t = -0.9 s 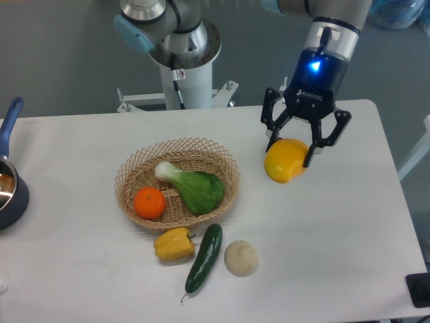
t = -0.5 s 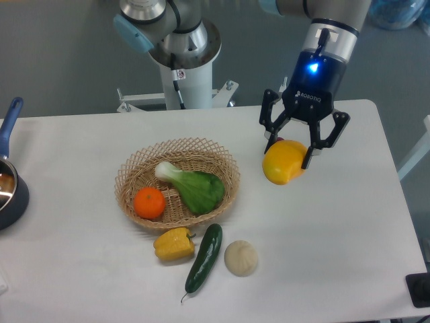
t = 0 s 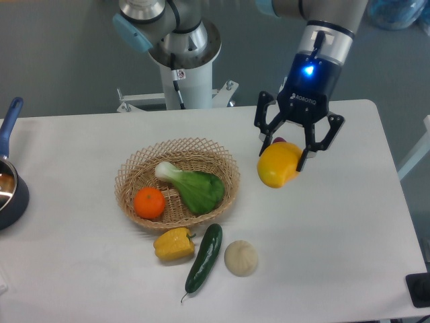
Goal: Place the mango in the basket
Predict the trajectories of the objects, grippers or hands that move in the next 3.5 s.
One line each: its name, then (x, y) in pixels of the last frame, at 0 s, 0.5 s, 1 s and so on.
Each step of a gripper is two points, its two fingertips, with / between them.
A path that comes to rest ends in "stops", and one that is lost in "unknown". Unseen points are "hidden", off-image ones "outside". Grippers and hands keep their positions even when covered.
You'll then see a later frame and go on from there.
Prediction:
yellow mango: (279, 164) (241, 178) (208, 180) (182, 183) (182, 188) (177, 192) (178, 199) (179, 206)
gripper: (299, 168)/(272, 159) (265, 182)/(240, 173) (211, 176)/(192, 165) (202, 187)/(188, 174) (206, 192)/(194, 177) (200, 196)/(188, 180) (201, 201)/(183, 176) (210, 204)/(189, 177)

